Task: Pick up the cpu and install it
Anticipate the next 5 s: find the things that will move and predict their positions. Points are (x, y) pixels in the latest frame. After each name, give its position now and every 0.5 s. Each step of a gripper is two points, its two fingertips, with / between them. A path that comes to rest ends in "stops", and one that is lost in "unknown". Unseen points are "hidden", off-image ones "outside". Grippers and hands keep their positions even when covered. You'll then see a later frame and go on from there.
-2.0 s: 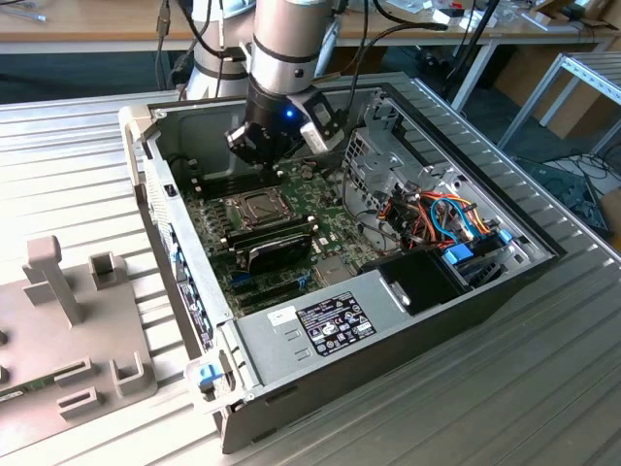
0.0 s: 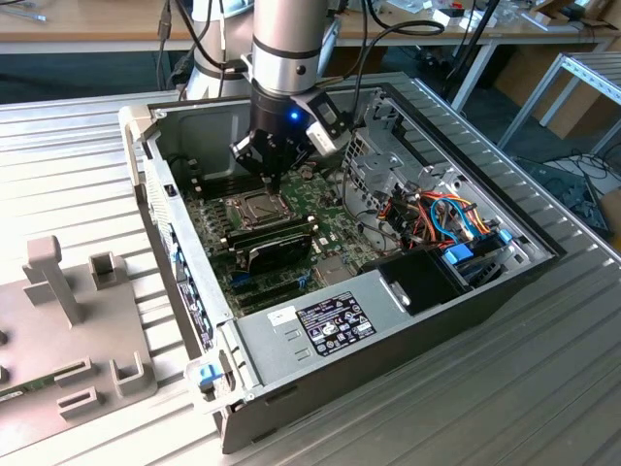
gripper: (274, 187)/(273, 187) (277, 193)/(276, 193) (277, 196)/(277, 196) (277, 196)/(277, 196) (274, 198)/(274, 198) (271, 199)/(271, 199) (269, 200)/(268, 200) (267, 201)/(267, 202) (266, 202)/(266, 202) (266, 204)/(265, 204) (265, 208)/(264, 209)

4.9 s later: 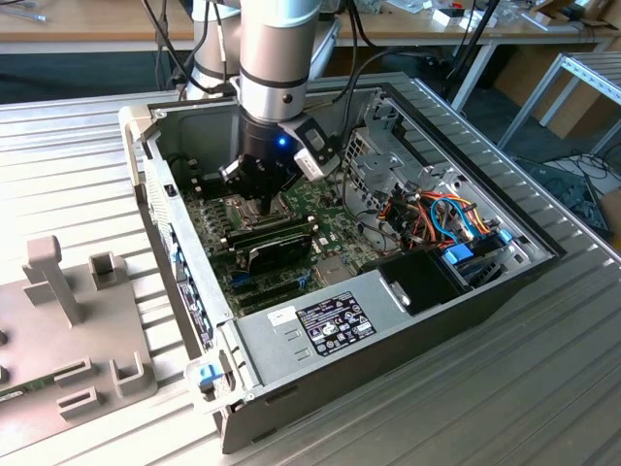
gripper: (265, 208)/(265, 208) (264, 210)/(264, 210) (264, 210)/(264, 210) (262, 211)/(262, 211) (262, 211)/(262, 211) (262, 211)/(262, 211) (262, 212)/(261, 212) (259, 214)/(259, 214) (256, 215)/(256, 216) stops

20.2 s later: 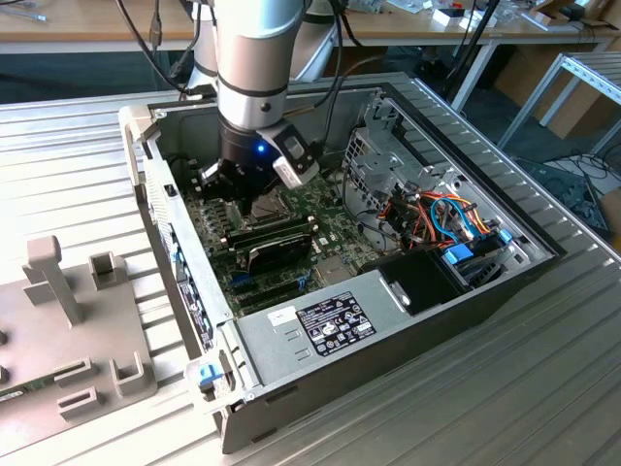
gripper: (247, 208)/(246, 208) (247, 203)/(247, 203) (246, 199)/(246, 199) (249, 195)/(248, 196) (253, 193)/(253, 193) (257, 190)/(256, 190) (259, 190)/(258, 190) (261, 191)/(261, 191) (265, 194)/(265, 194) stops

